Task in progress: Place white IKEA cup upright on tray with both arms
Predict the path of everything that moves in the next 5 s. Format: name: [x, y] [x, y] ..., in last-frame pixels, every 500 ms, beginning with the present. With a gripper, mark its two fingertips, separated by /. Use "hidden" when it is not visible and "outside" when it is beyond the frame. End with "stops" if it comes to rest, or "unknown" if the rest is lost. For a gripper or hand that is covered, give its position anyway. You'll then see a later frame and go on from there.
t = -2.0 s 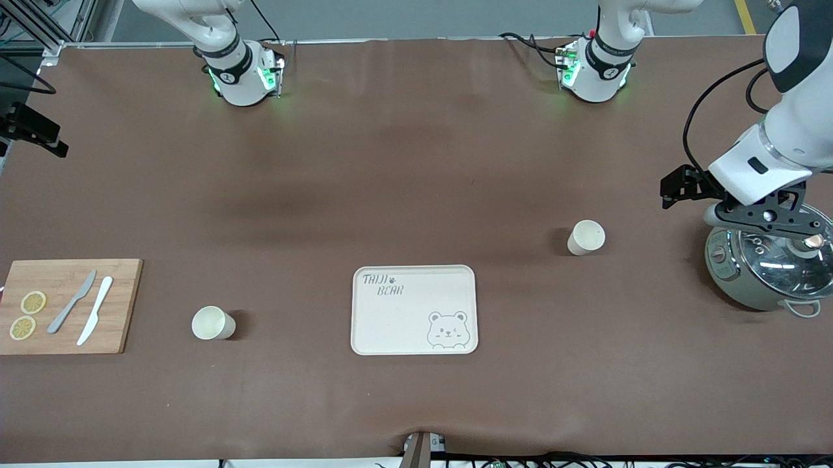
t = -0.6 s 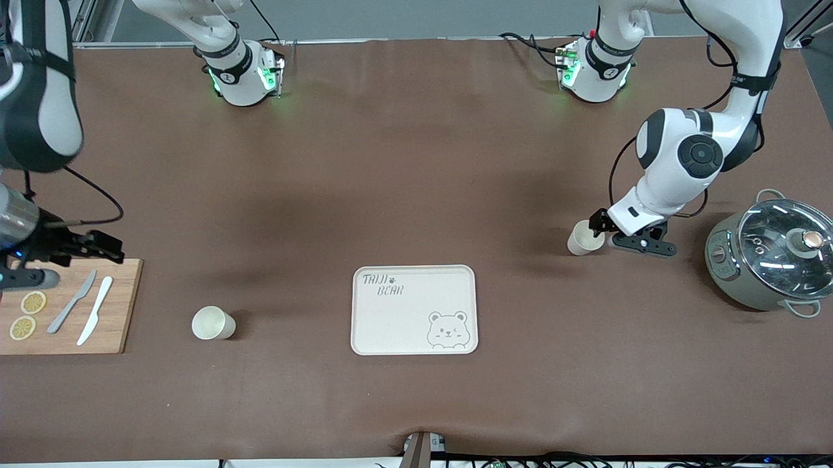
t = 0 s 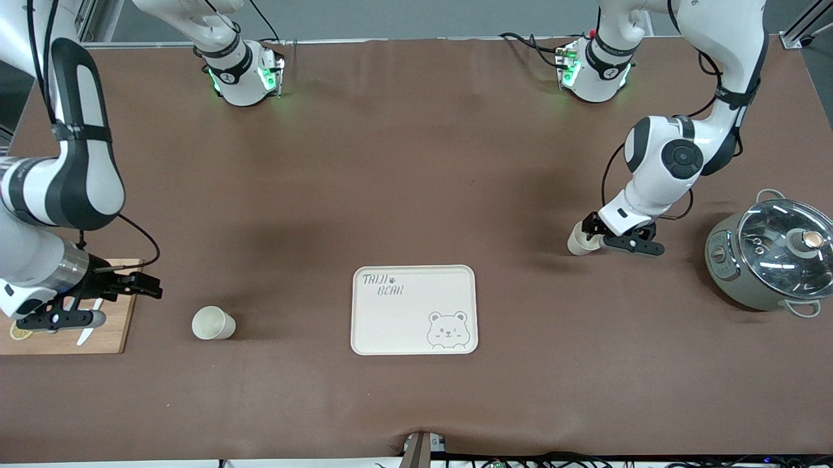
white cup: [586, 238] [586, 238] [585, 238] [582, 250] [524, 259] [469, 266] [446, 277] [439, 286] stops
white cup: [213, 324] [213, 324] [213, 324] [213, 324] [213, 324] [213, 324] [213, 324] [210, 327] [207, 330] [231, 327] [265, 322]
robot's left gripper: [588, 238]/[624, 245] [584, 240]/[619, 247] [586, 244]/[606, 248] [594, 256]/[595, 257] [542, 264]/[543, 264] [474, 268]/[476, 268] [455, 276]/[456, 276] [445, 291]/[447, 290] [435, 285]/[462, 277] [465, 287]/[502, 276] [588, 303]/[629, 302]
robot's right gripper: [117, 297]/[159, 294] [140, 312]/[179, 310] [158, 322]/[196, 318] [167, 328]/[204, 324] [173, 328]/[209, 325] [176, 330]/[211, 327] [179, 331]/[211, 328] [195, 331]/[200, 331] [198, 333]/[199, 332] [204, 332]/[205, 332] [233, 326]/[235, 327]

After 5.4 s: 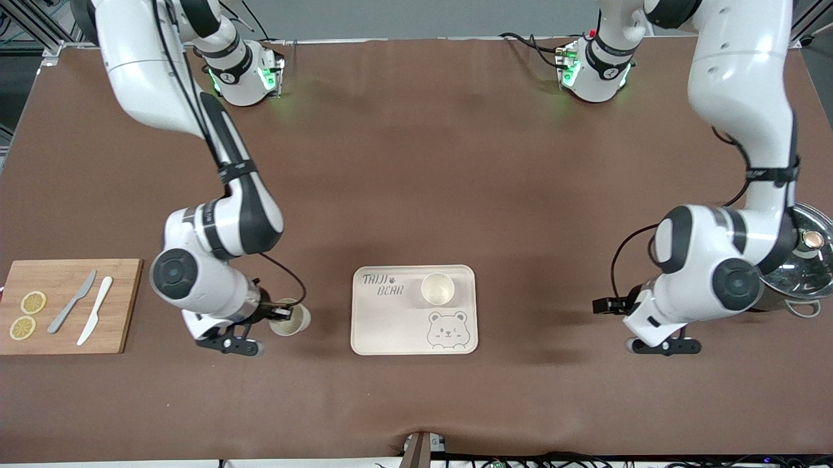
white cup: [289, 319] [324, 309] [346, 308] [355, 308] [364, 308] [368, 307] stops
robot's left gripper: [599, 309]/[638, 309] [597, 321]/[636, 322] [691, 238]/[747, 241] [714, 182]/[772, 189] [699, 196]/[753, 203] [700, 194]/[755, 201] [710, 184]/[766, 191] [705, 183]/[762, 191] [702, 181]/[758, 190] stops
robot's right gripper: [277, 317]/[279, 317] [315, 307]/[316, 307] [339, 306]/[341, 307] [347, 308]/[349, 308] [355, 308]/[357, 308] [358, 306]/[360, 307] [360, 306]/[362, 306] [353, 305]/[369, 309] [338, 300]/[373, 308] [310, 258]/[352, 267] [210, 191]/[260, 195]

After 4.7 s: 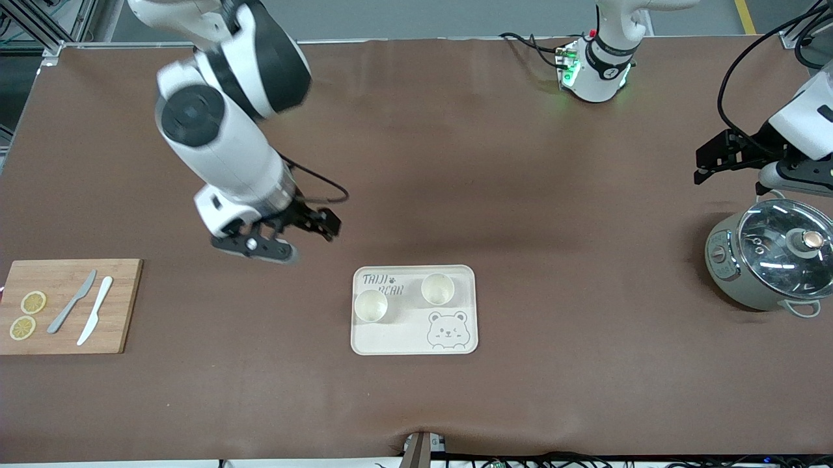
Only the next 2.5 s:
robot's right gripper: [286, 229]/[330, 237] [134, 171]/[186, 171] [23, 167]/[75, 167] [21, 167]/[74, 167] [13, 171]/[67, 171] [11, 171]/[65, 171]

